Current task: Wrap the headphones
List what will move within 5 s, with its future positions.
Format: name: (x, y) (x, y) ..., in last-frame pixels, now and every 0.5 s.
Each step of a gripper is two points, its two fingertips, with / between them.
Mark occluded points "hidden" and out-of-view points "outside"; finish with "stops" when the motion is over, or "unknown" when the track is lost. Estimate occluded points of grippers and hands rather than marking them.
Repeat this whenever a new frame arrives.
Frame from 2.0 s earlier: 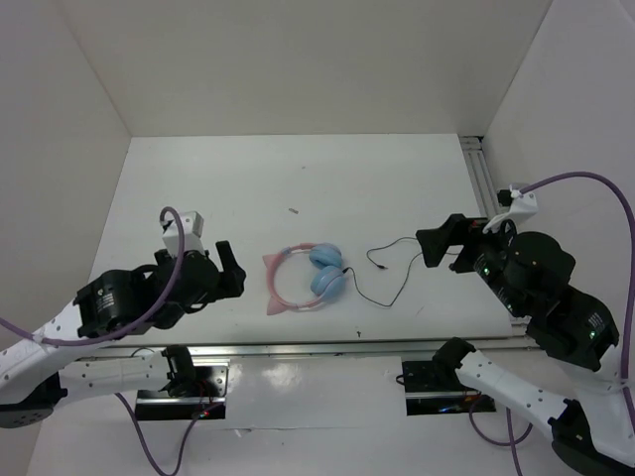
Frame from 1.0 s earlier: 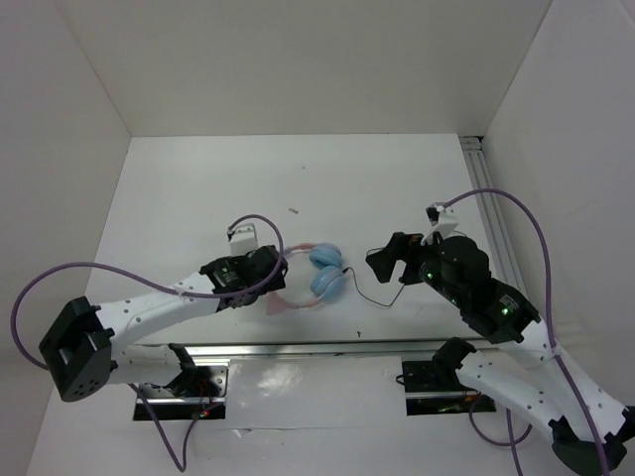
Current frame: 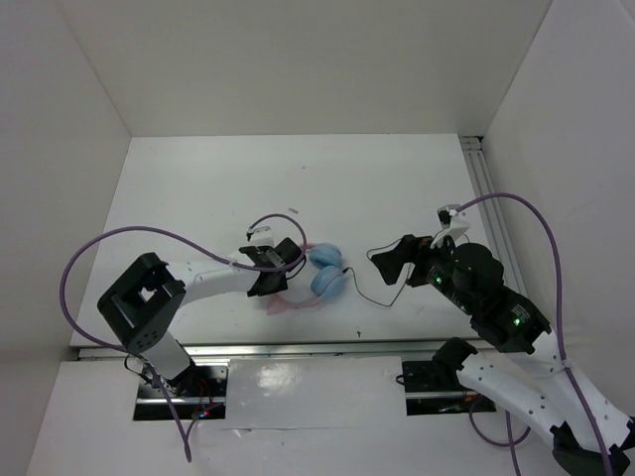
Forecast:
pink and blue cat-ear headphones: (306, 277) (298, 276) (300, 252) (266, 235) (268, 231) (280, 201) (273, 167) (270, 147) (266, 135) (253, 180) (276, 209)
thin black headphone cable: (399, 268) (397, 268) (399, 263) (375, 266) (354, 274) (348, 265) (339, 254) (338, 253) (330, 250) (317, 263) (327, 277)
robot's left gripper: (254, 288)/(274, 283) (257, 283)/(260, 282) (257, 252)/(261, 252) (211, 231)/(216, 231) (212, 227)/(218, 227) (222, 203)/(228, 202) (218, 176)/(223, 174) (218, 165)/(223, 162) (218, 160)/(222, 157) (204, 198)/(208, 195) (235, 209)/(239, 209)
robot's right gripper: (371, 254)/(402, 250) (371, 253)/(401, 247) (339, 274)/(360, 255) (332, 261)/(350, 235) (314, 271)/(329, 246) (305, 266)/(313, 253) (303, 264)/(309, 252) (300, 270)/(305, 258) (299, 277)/(299, 277) (287, 258)/(287, 258) (303, 248)/(303, 248)

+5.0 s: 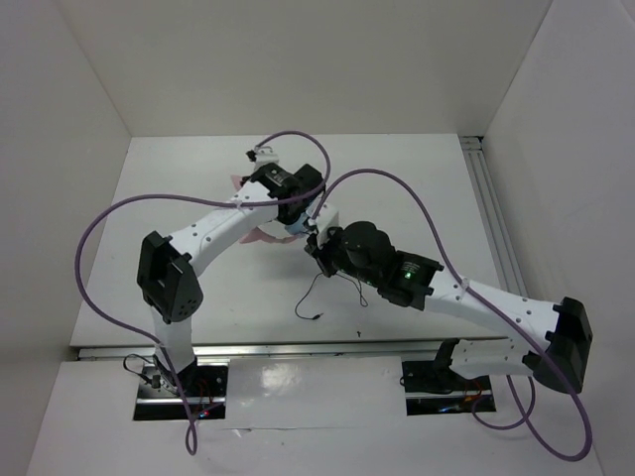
pink and blue cat-ear headphones: (278, 210) (296, 255) (312, 286) (317, 301) (307, 290) (307, 256) (311, 219) (309, 185) (301, 149) (277, 123) (246, 114)
thin black headphone cable: (327, 278) (329, 276) (336, 281) (339, 282) (334, 278) (323, 270) (317, 259) (317, 247) (314, 227) (295, 215) (274, 207)
robot's left gripper: (238, 210)/(242, 210) (246, 226)/(251, 227) (287, 261)/(291, 264) (284, 266)/(287, 270) (267, 256)/(271, 259) (250, 233)/(254, 235) (250, 217)/(255, 216) (252, 183)/(256, 181) (253, 160)/(257, 158) (235, 147)/(239, 144) (206, 140)/(209, 137)
robot's right gripper: (304, 247)/(304, 247) (336, 226)/(336, 226) (346, 215)/(346, 215) (353, 203)/(353, 203) (347, 211)/(347, 211) (330, 232)/(330, 232) (308, 247)/(308, 247) (294, 252)/(294, 252) (286, 253)/(287, 252) (278, 267)/(278, 266) (271, 288)/(271, 287)

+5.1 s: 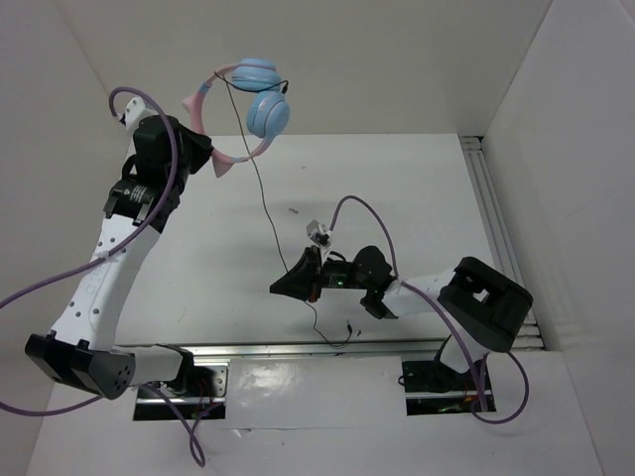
pink and blue cat-ear headphones: (242, 113) (227, 118) (237, 156) (257, 193) (280, 219) (303, 246) (317, 258) (319, 257) (322, 256) (308, 227) (296, 183)
thin black headphone cable: (272, 206) (258, 201) (267, 215) (284, 230) (299, 240) (315, 250) (325, 253) (327, 251) (330, 249) (324, 223) (316, 177)
robot's left gripper: (202, 140)/(205, 137) (185, 145)/(188, 142) (191, 172)/(194, 170) (216, 209)/(220, 207) (237, 238)/(242, 238) (246, 247)/(251, 247) (269, 252)/(273, 253) (268, 247)/(273, 248) (265, 248)/(270, 249) (281, 215)/(286, 216) (252, 171)/(256, 172)
robot's right gripper: (270, 289)/(270, 288) (267, 296)/(267, 295) (280, 284)/(280, 284) (280, 240)/(280, 240) (306, 217)/(306, 217) (322, 204)/(322, 204) (323, 203)/(323, 203) (330, 193)/(330, 193) (332, 190)/(332, 190) (322, 152)/(322, 152) (325, 109)/(325, 109)

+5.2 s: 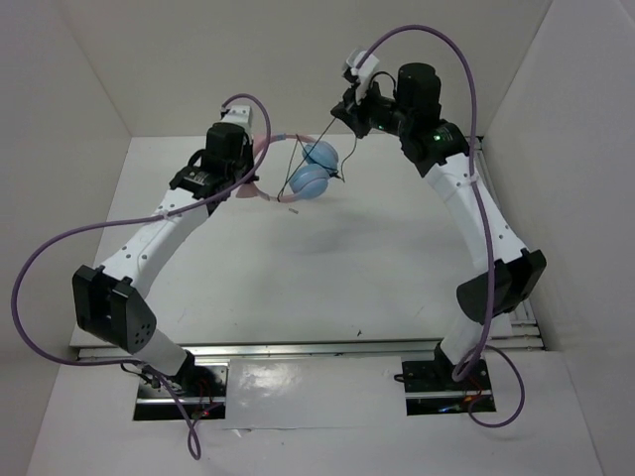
pink and blue cat-ear headphones: (292, 169) (285, 159) (291, 177) (298, 187) (298, 197) (296, 207) (294, 199) (293, 180) (289, 160) (284, 144) (273, 132)
thin black headphone cable: (314, 162) (321, 153) (313, 161) (310, 171) (314, 182) (312, 195) (301, 194) (294, 178) (287, 162) (282, 151) (272, 143)
robot's left gripper: (247, 166)/(251, 166) (237, 161)/(241, 161) (236, 178)/(240, 178) (253, 177)/(257, 177) (249, 186)/(253, 187) (248, 193)/(252, 194) (242, 191)/(246, 192) (241, 178)/(245, 177) (240, 163)/(244, 162) (229, 148)/(234, 147) (216, 139)/(221, 137)
robot's right gripper: (332, 109)/(332, 109) (351, 113)/(351, 113) (328, 105)/(328, 105) (314, 106)/(314, 106) (310, 121)/(310, 121) (316, 139)/(317, 138) (304, 158)/(305, 157) (288, 179)/(288, 178) (281, 194)/(282, 192) (278, 205)/(278, 203) (278, 213)/(279, 212)

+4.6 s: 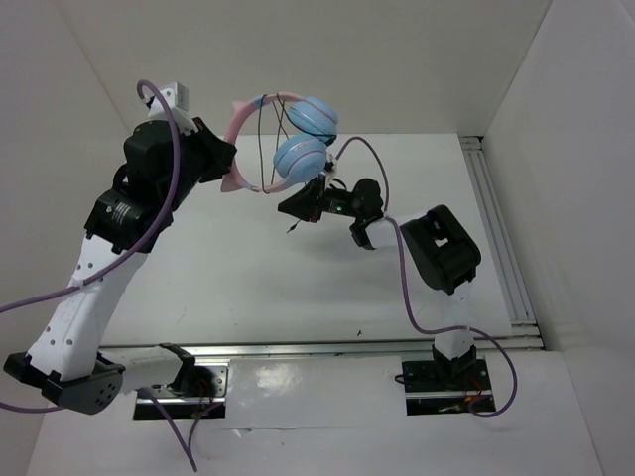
pink and blue cat-ear headphones: (283, 142) (271, 130) (253, 128) (248, 152) (254, 177) (259, 204) (276, 226) (288, 242) (294, 250) (296, 248) (300, 245)
thin black headphone cable: (281, 150) (270, 141) (258, 145) (248, 169) (254, 186) (257, 208) (275, 229) (287, 244) (292, 252) (294, 247) (297, 245)
robot's left gripper: (227, 146)/(232, 145) (214, 138)/(218, 137) (199, 141)/(204, 139) (198, 168)/(202, 166) (207, 187)/(211, 185) (210, 218)/(214, 217) (231, 222)/(235, 222) (254, 231)/(258, 231) (251, 234)/(256, 235) (253, 230)/(257, 231) (257, 233)/(262, 234)
robot's right gripper: (278, 208)/(278, 206) (278, 215)/(279, 215) (277, 233)/(277, 233) (254, 254)/(254, 254) (255, 258)/(255, 258) (263, 244)/(263, 244) (268, 237)/(268, 237) (268, 238)/(268, 238) (280, 219)/(280, 219) (286, 210)/(286, 210) (283, 210)/(283, 210)

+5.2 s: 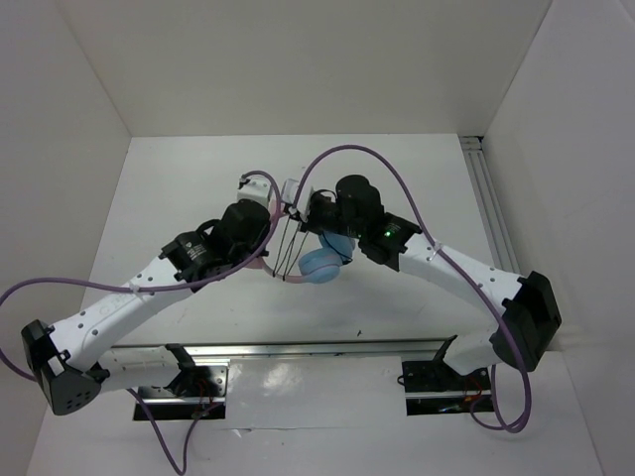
pink and blue cat-ear headphones: (303, 244) (303, 248) (309, 247) (310, 248) (309, 254) (308, 248) (305, 240) (298, 238) (275, 245) (251, 262) (244, 270)
thin black headphone cable: (298, 244) (299, 248) (305, 246) (307, 246) (308, 249) (306, 244) (302, 237) (294, 233) (271, 240) (248, 257) (243, 266)
robot's left gripper: (257, 233)/(262, 234) (257, 234)/(261, 235) (264, 235)/(269, 236) (266, 232)/(271, 233) (265, 237)/(269, 238) (262, 232)/(267, 234) (259, 228)/(264, 229) (253, 242)/(258, 242) (230, 248)/(234, 247) (208, 274)/(212, 272) (210, 298)/(212, 295)
robot's right gripper: (285, 207)/(285, 207) (292, 203)/(292, 203) (296, 196)/(296, 196) (302, 191)/(302, 190) (312, 183)/(312, 181) (309, 186)/(310, 184) (301, 180)/(302, 178) (286, 198)/(286, 196) (262, 195)/(262, 193) (228, 213)/(228, 212) (211, 224)/(212, 222)

